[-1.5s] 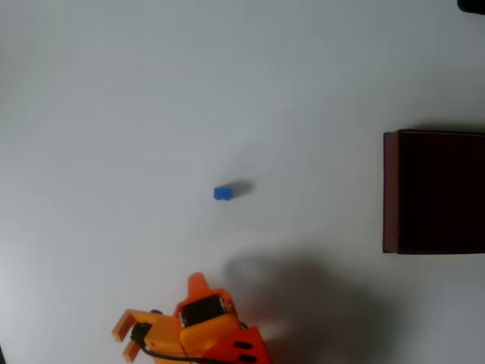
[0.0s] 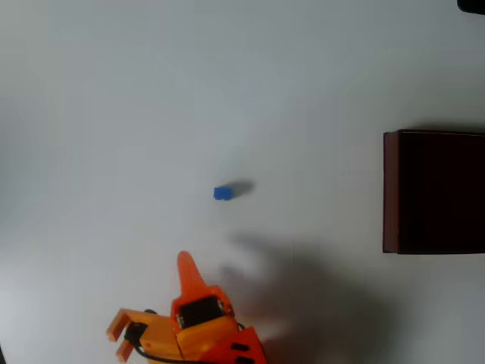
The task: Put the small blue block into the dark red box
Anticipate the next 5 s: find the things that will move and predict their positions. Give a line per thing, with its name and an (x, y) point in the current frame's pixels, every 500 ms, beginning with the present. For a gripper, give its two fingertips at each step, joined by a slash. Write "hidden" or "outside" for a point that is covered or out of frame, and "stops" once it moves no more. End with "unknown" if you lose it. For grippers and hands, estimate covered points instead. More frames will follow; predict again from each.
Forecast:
gripper: (193, 280)/(186, 260) (208, 261)/(202, 234) (218, 234)/(214, 196) (207, 218)/(208, 181) (207, 216)/(207, 180) (216, 209)/(218, 174) (223, 207)/(226, 174) (226, 211)/(227, 205) (269, 209)/(272, 204) (398, 209)/(402, 204) (415, 196)/(426, 183)

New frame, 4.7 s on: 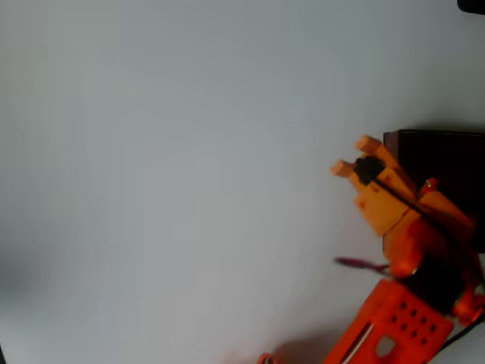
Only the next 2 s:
gripper: (420, 197)/(424, 193) (409, 203)/(422, 187) (292, 221)/(292, 221) (197, 272)/(197, 272) (194, 284)/(194, 284)

